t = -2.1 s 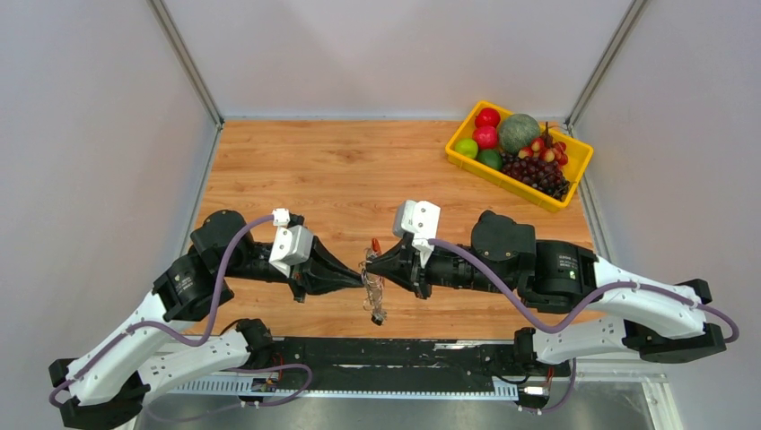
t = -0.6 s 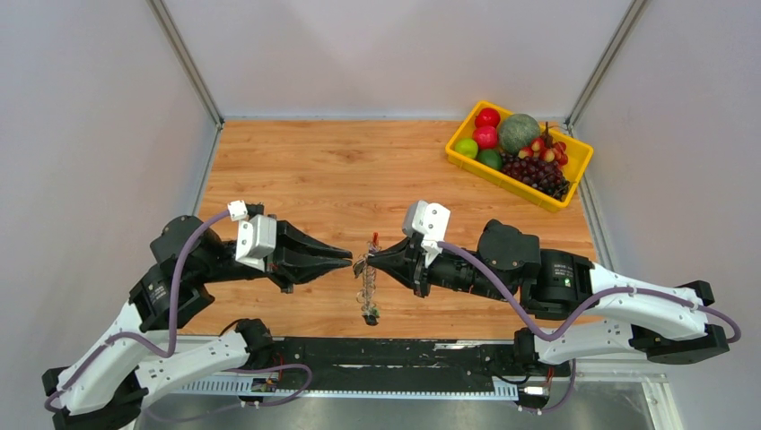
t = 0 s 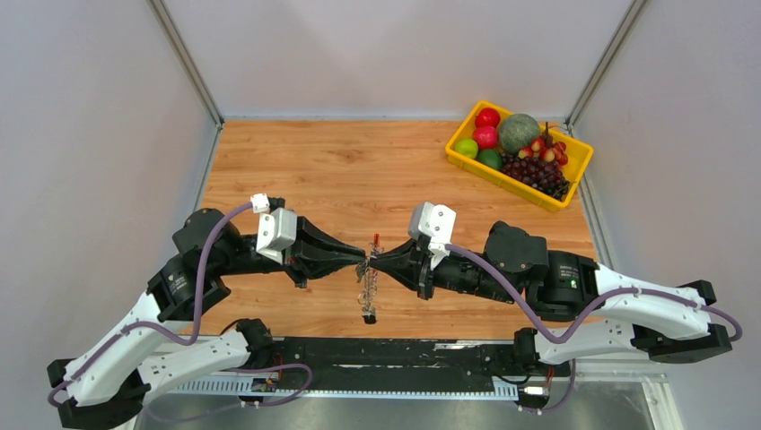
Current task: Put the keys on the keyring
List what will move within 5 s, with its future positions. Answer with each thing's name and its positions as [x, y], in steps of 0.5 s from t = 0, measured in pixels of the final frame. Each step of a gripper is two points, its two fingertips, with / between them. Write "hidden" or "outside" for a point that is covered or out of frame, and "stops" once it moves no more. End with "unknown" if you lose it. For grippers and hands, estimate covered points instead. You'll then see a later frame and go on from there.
red-handled metal keyring with tagged keys: [370, 278] [367, 277] [370, 277] [373, 283] [382, 289] [376, 292] [370, 297] [368, 306] stops
robot's left gripper: [366, 254]/[366, 257] [369, 255]/[369, 258] [371, 258]/[371, 258] [372, 260]/[372, 260] [375, 266]/[375, 266] [375, 270]/[375, 270] [371, 277]/[371, 277] [364, 286]/[364, 286] stops
robot's right gripper: [371, 262]/[371, 261] [371, 261]/[371, 261] [371, 261]/[371, 261] [372, 263]/[373, 261] [374, 275]/[382, 250] [377, 284]/[385, 259] [371, 282]/[377, 263] [369, 290]/[373, 277] [366, 288]/[369, 279] [367, 287]/[367, 287] [369, 281]/[369, 281]

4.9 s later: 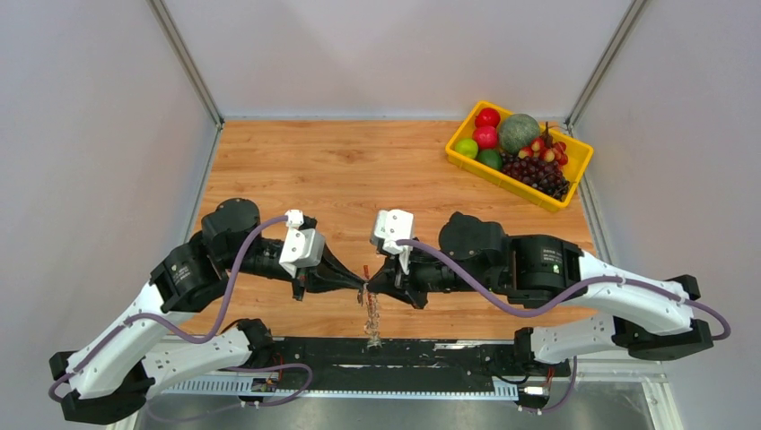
red-handled metal keyring with tagged keys: [371, 305] [368, 303] [371, 293] [380, 299] [388, 296] [383, 287] [373, 286] [378, 279] [388, 268] [405, 271] [408, 270]
robot's left gripper: [362, 286]/[362, 286] [365, 278]/[365, 278] [367, 273]/[365, 282] [368, 277]/[368, 277] [371, 278]/[371, 278] [372, 280]/[372, 280] [363, 252]/[364, 274] [346, 220]/[360, 250] [331, 215]/[354, 251] stops
robot's right gripper: [369, 284]/[369, 283] [372, 274]/[372, 273] [374, 268]/[374, 268] [375, 268]/[375, 268] [373, 267]/[373, 267] [369, 267]/[369, 267] [372, 263]/[372, 263] [380, 250]/[380, 250] [395, 242]/[395, 242] [404, 233]/[404, 233] [400, 236]/[401, 235]

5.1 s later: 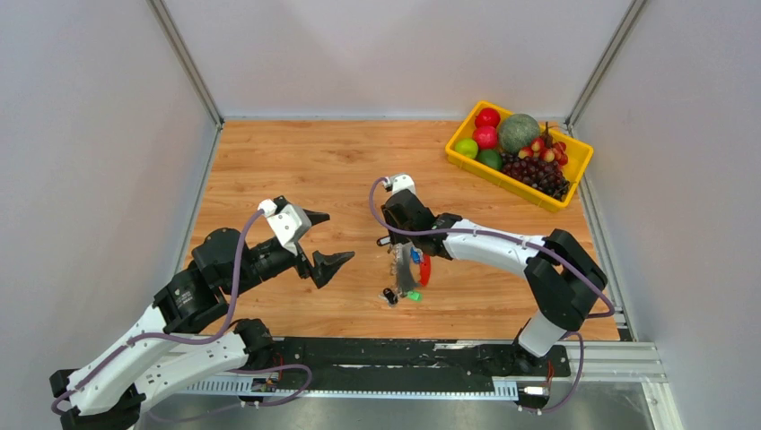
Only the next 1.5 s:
robot's left gripper: [331, 217]/[354, 251] [325, 212]/[351, 244] [319, 203]/[347, 233] [316, 202]/[346, 231]
robot's right gripper: [392, 230]/[405, 225] [391, 201]/[427, 194] [422, 175]/[463, 174] [446, 160]/[490, 163]

